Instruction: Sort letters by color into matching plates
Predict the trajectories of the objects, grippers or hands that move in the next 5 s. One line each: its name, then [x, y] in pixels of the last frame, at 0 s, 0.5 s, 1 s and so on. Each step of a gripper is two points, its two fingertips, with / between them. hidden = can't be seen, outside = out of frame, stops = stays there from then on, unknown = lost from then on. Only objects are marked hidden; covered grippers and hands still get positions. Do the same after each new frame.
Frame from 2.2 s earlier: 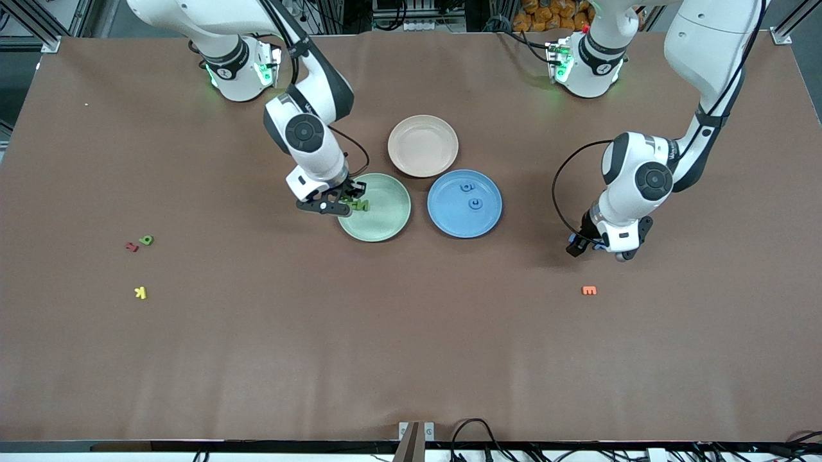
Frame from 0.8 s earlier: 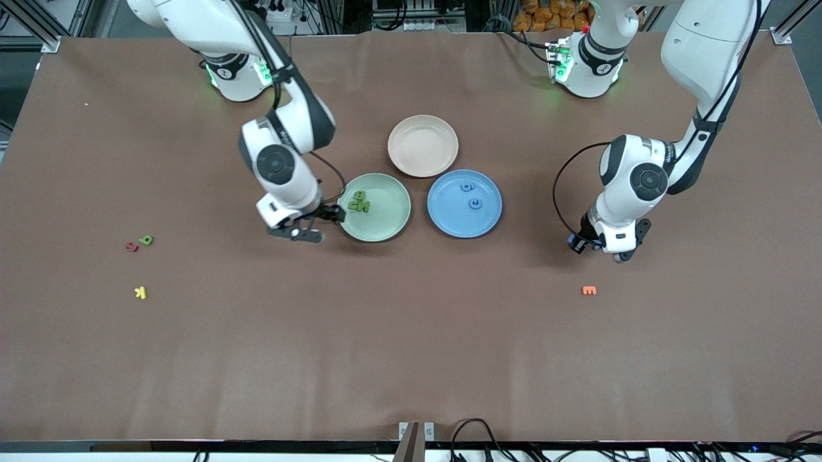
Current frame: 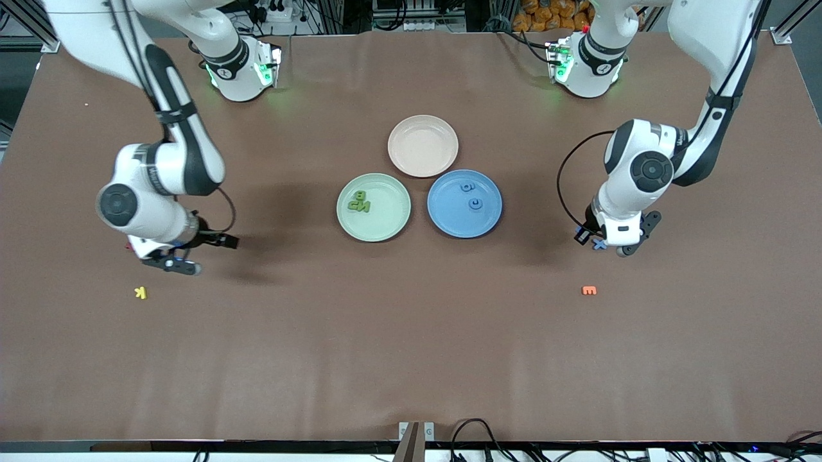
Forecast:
robot's left gripper: [581, 237]/[586, 230] [549, 221]/[555, 213] [512, 205]/[517, 198] [492, 195]/[497, 187] [486, 199]/[496, 183] [485, 206]/[503, 180] [513, 221]/[535, 197] [548, 234]/[573, 213] [571, 238]/[599, 221] [588, 246]/[618, 233] [593, 246]/[624, 238]
robot's right gripper: [203, 237]/[235, 244] [159, 234]/[190, 245] [123, 229]/[150, 242] [122, 231]/[148, 244] [123, 230]/[149, 243] [124, 228]/[149, 242] [130, 230]/[155, 243] [133, 231]/[157, 244] [137, 235]/[152, 243] stops

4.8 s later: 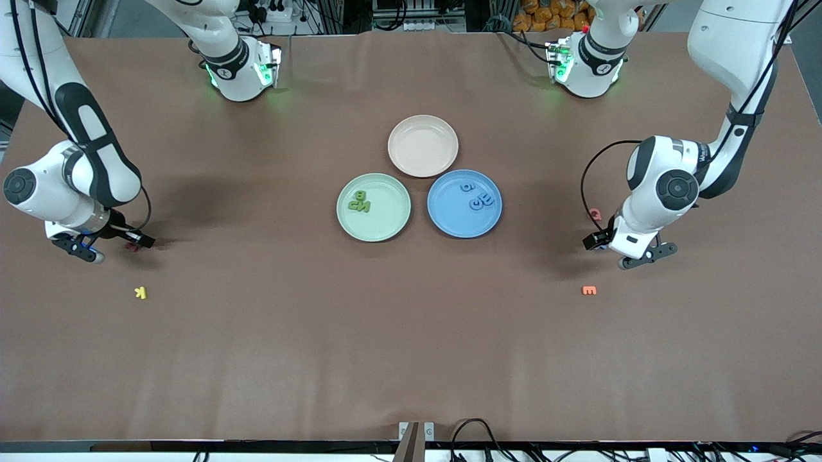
robot's left gripper: [591, 247]/[622, 236] [594, 245]/[625, 239] [579, 243]/[608, 242] [583, 245]/[607, 246] [588, 244]/[612, 246] [591, 245]/[609, 246] [594, 246]/[606, 246] [597, 241]/[609, 241] [573, 232]/[585, 231] [539, 220]/[550, 216] [513, 210]/[524, 204]
robot's right gripper: [137, 236]/[151, 243] [136, 238]/[147, 243] [136, 238]/[146, 243] [146, 242]/[157, 246] [170, 244]/[181, 248] [225, 241]/[236, 246] [278, 228]/[290, 233] [319, 209]/[331, 214] [347, 202]/[358, 207] [352, 202]/[371, 211] [331, 213]/[361, 224]

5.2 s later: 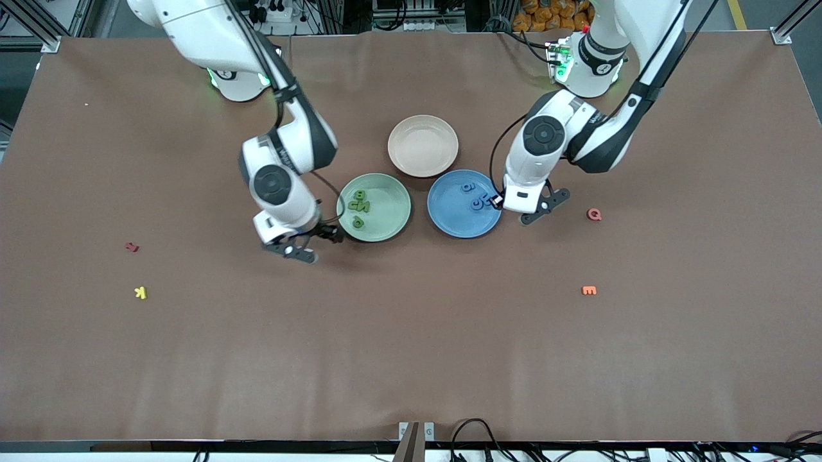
robot's left gripper: [504, 206]/[514, 199] [488, 200]/[497, 193] [479, 201]/[489, 191] [473, 211]/[497, 189] [513, 234]/[540, 213] [568, 249]/[598, 233] [618, 256]/[651, 245] [671, 248]/[710, 239] [707, 216]/[751, 205] [724, 191]/[772, 181] [733, 180]/[784, 170]
robot's right gripper: [303, 230]/[335, 239] [243, 253]/[276, 259] [180, 263]/[214, 266] [138, 265]/[174, 266] [120, 248]/[157, 249] [91, 219]/[131, 219] [69, 190]/[112, 193] [36, 166]/[86, 167] [15, 168]/[68, 171] [16, 184]/[69, 189] [13, 184]/[66, 189]

